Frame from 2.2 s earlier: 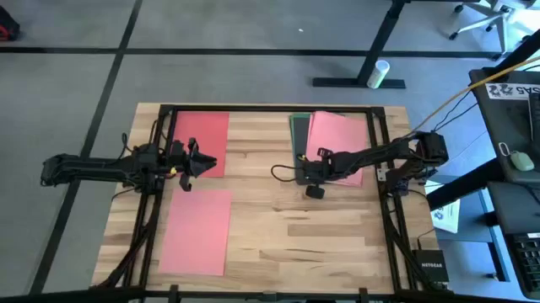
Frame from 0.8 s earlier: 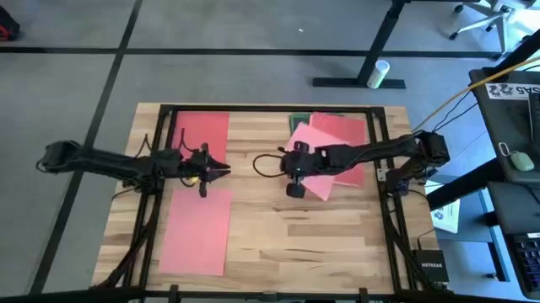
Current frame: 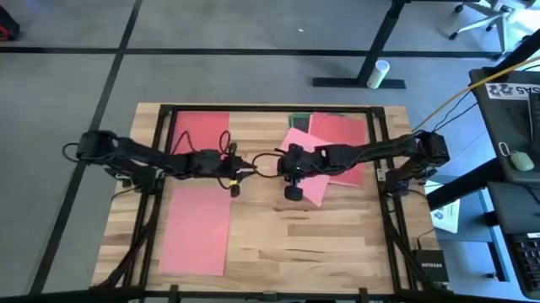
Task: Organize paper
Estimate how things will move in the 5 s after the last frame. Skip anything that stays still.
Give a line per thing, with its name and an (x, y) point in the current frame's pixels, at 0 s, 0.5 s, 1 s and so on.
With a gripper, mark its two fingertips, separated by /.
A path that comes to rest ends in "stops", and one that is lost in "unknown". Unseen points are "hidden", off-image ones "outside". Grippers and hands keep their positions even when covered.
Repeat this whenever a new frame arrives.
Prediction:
left gripper: (256, 173)/(256, 167) (259, 176)/(259, 171) (259, 179)/(258, 174) (258, 179)/(258, 174) (258, 180)/(258, 176) (257, 184)/(256, 180) (256, 187)/(256, 183) stops
right gripper: (288, 165)/(288, 169) (286, 166)/(286, 172) (292, 172)/(292, 180) (302, 187)/(304, 196) (308, 199)/(312, 207) (310, 203)/(314, 210) stops

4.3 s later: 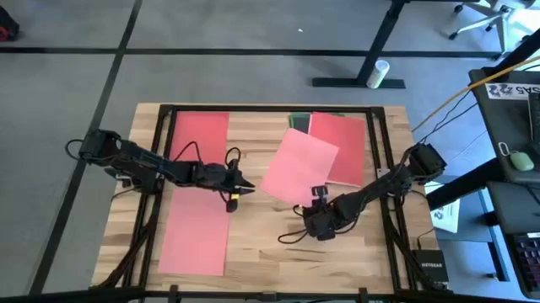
right gripper: (308, 207)/(310, 211) (308, 206)/(310, 210) (307, 204)/(309, 208) (307, 203)/(309, 207) (304, 200)/(305, 204) (300, 196)/(301, 201) (296, 193)/(297, 197) (293, 189)/(294, 193) (291, 191)/(292, 196) (291, 197)/(292, 201) (296, 206)/(298, 210)

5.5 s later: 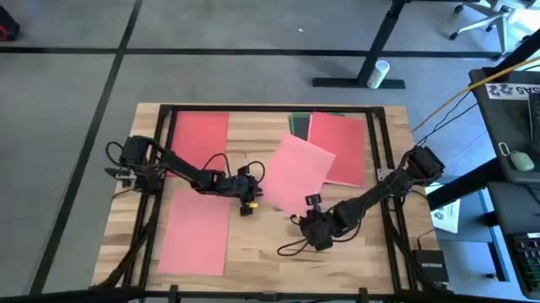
left gripper: (263, 194)/(262, 190) (263, 194)/(262, 190) (263, 194)/(262, 190) (263, 194)/(262, 190) (263, 194)/(262, 190) (263, 194)/(262, 190) (263, 194)/(262, 190) (263, 194)/(262, 190) (263, 194)/(262, 190) (267, 199)/(267, 194) (271, 204)/(271, 199)

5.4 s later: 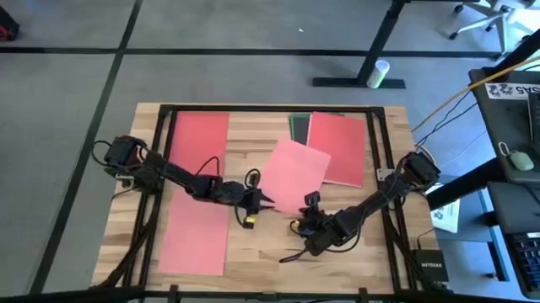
pink paper sheet: (293, 178) (290, 177) (288, 177) (287, 178) (287, 179) (284, 182) (277, 187) (255, 198) (228, 214) (211, 222) (202, 223)
left gripper: (274, 208)/(275, 202) (272, 209)/(273, 203) (271, 210)/(271, 201) (270, 210)/(271, 199) (268, 208)/(270, 201) (264, 206)/(266, 203) (257, 209)/(258, 206) (239, 220)/(240, 218) (212, 232)/(212, 230) (194, 244)/(195, 242) (186, 247)/(187, 244)
right gripper: (302, 215)/(304, 218) (296, 212)/(298, 216) (292, 211)/(294, 215) (290, 211)/(291, 214) (288, 210)/(291, 215) (287, 210)/(291, 216) (288, 210)/(293, 217) (295, 210)/(299, 217) (297, 210)/(301, 217) (294, 209)/(299, 216) (290, 208)/(294, 215)

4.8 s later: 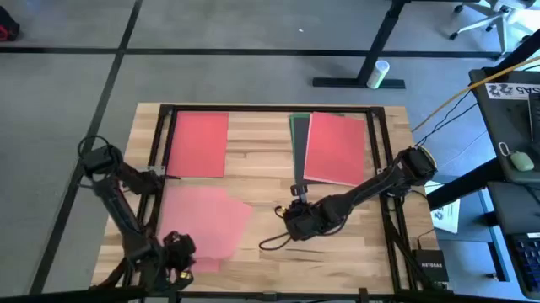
pink paper sheet: (205, 223) (198, 222) (194, 220) (191, 218) (189, 217) (187, 217) (188, 216) (189, 216) (188, 218) stops
left gripper: (187, 247)/(188, 244) (185, 247)/(186, 245) (181, 242)/(182, 239) (177, 237)/(178, 235) (173, 237)/(174, 234) (174, 236)/(175, 233) (178, 235)/(178, 232) (181, 235)/(181, 232) (179, 239)/(177, 236) (178, 243)/(174, 239) (178, 245)/(171, 241)

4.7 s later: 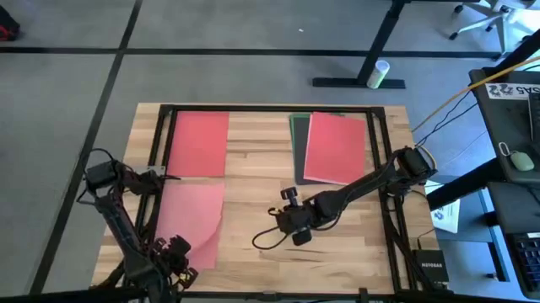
left gripper: (177, 244)/(172, 241) (178, 246)/(170, 241) (179, 247)/(170, 242) (182, 249)/(174, 244) (191, 246)/(184, 241) (213, 237)/(208, 232) (236, 227)/(234, 223) (255, 213)/(254, 211) (267, 192)/(267, 190) (264, 178)/(264, 176) (261, 168)/(261, 167)
right gripper: (286, 210)/(289, 218) (286, 210)/(289, 218) (286, 210)/(289, 218) (286, 210)/(289, 218) (287, 210)/(290, 218) (294, 205)/(297, 213) (305, 198)/(308, 205) (320, 189)/(321, 195) (324, 178)/(323, 185) (319, 172)/(317, 178) (310, 167)/(308, 174)

